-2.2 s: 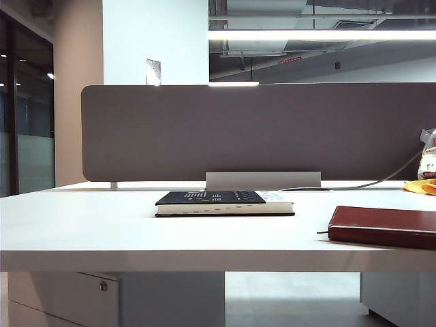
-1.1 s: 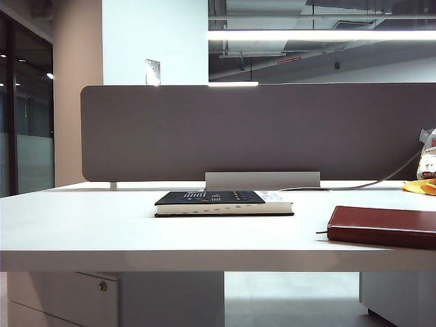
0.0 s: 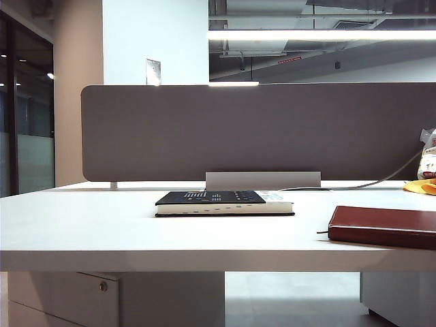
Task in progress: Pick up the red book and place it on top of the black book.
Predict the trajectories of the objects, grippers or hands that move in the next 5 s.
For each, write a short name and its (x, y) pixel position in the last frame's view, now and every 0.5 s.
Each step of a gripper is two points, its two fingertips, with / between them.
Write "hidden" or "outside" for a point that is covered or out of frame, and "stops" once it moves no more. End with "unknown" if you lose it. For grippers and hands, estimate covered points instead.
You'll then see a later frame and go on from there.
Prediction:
red book: (398, 228) (398, 228) (398, 228) (397, 227) (394, 225) (388, 218) (377, 202) (367, 185) (360, 175) (350, 156) (344, 146)
robot's right gripper: outside outside outside outside outside outside outside outside outside (424, 121)/(426, 128) (420, 113)/(421, 119)

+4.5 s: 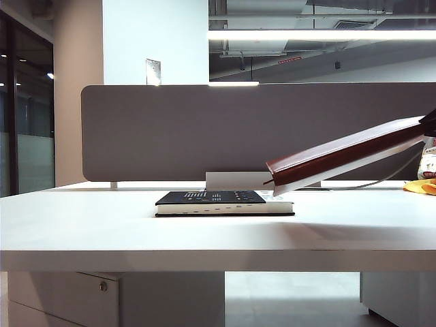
red book: (349, 156) (344, 146) (332, 143) (313, 144) (283, 142) (266, 150) (251, 160) (245, 165) (236, 170) (231, 174) (230, 178)
robot's right gripper: (424, 121)/(426, 128) (419, 112)/(421, 118) (412, 121)/(414, 126) (376, 104)/(377, 110) (338, 107)/(339, 112) (319, 115)/(321, 120) (302, 130)/(304, 134) (292, 139)/(293, 143) (281, 156)/(282, 160) (276, 158)/(278, 162) (275, 165)/(276, 169)

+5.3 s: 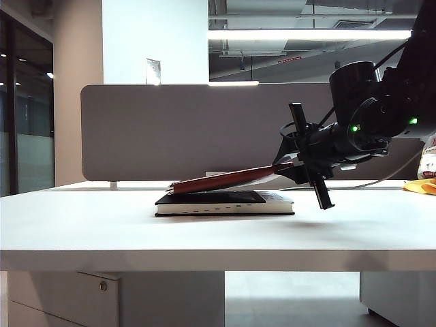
red book: (230, 180) (231, 184) (236, 181) (232, 180) (217, 180) (220, 181) (222, 178) (219, 175) (226, 177) (229, 179) (230, 182)
robot's right gripper: (275, 167)/(276, 171) (275, 168)/(279, 183) (284, 161)/(287, 176) (280, 166)/(281, 173) (264, 166)/(266, 175) (267, 163)/(269, 178) (269, 153)/(272, 171) (268, 152)/(269, 166) (273, 158)/(275, 172) (277, 165)/(279, 178) (277, 171)/(278, 179)

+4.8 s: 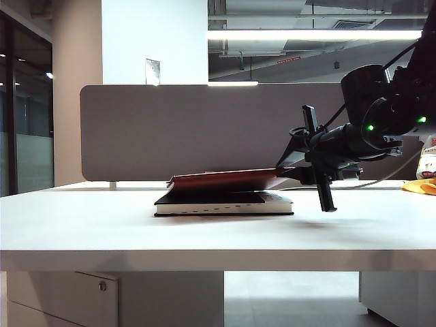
red book: (229, 181) (233, 184) (235, 187) (231, 187) (228, 184) (226, 183) (224, 182) (222, 181) stops
robot's left gripper: outside outside outside outside outside outside outside (32, 141)/(32, 141) (116, 125)/(116, 125) (129, 146)/(129, 146) (163, 137)/(163, 137)
robot's right gripper: (277, 168)/(278, 176) (280, 172)/(282, 180) (284, 171)/(287, 189) (277, 168)/(280, 189) (275, 161)/(279, 182) (274, 159)/(277, 179) (273, 159)/(276, 179) (271, 157)/(273, 178) stops

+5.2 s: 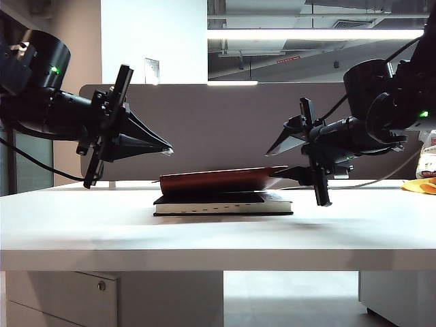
red book: (219, 180) (219, 180) (218, 179) (218, 179) (218, 179) (218, 179) (219, 178) (219, 178) (215, 178) (212, 178) (212, 190)
robot's left gripper: (169, 149)/(169, 149) (188, 162)/(188, 162) (187, 176)/(187, 176) (189, 174)/(189, 174) (185, 183)/(185, 183) (184, 182)/(184, 182) (189, 179)/(189, 179) (191, 178)/(191, 178) (233, 172)/(233, 172) (237, 174)/(237, 174) (252, 174)/(252, 174)
robot's right gripper: (268, 155)/(270, 176) (268, 155)/(270, 175) (266, 152)/(269, 173) (266, 152)/(269, 173) (267, 152)/(269, 173) (266, 152)/(268, 173) (265, 152)/(267, 172) (264, 151)/(266, 172) (258, 151)/(260, 172) (253, 151)/(255, 172) (252, 149)/(254, 170)

